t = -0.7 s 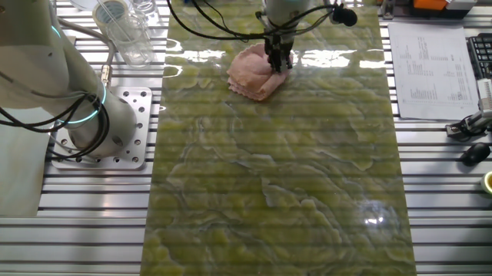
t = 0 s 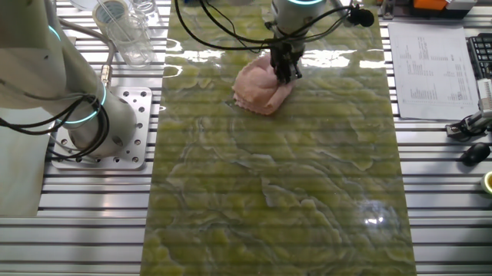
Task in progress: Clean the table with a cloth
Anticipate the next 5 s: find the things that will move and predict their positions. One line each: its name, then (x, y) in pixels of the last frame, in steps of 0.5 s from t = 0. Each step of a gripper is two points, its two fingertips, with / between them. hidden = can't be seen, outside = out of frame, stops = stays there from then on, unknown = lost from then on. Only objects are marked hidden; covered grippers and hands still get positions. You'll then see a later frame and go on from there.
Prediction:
pink cloth: (263, 84) (260, 94) (258, 104) (254, 113) (248, 123) (246, 134) (246, 141) (247, 148) (257, 146) (262, 144) (263, 141)
gripper: (278, 81)/(279, 82) (275, 92)/(276, 93) (271, 101)/(272, 103) (268, 106)/(269, 107) (259, 115)/(261, 116) (254, 121)/(256, 122) (249, 127)/(251, 128) (249, 129)/(251, 129) (257, 127)/(259, 127) (261, 126)/(263, 126) (257, 125)/(267, 126)

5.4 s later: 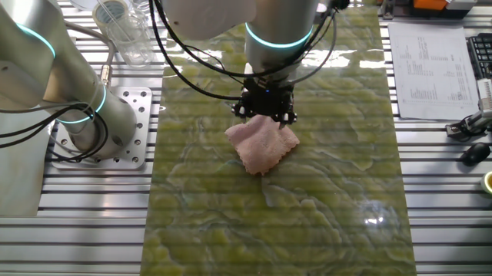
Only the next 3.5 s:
gripper: (250, 123)/(274, 127) (243, 110)/(283, 128) (251, 101)/(277, 126) (267, 102)/(274, 115) (275, 105)/(275, 106) stops

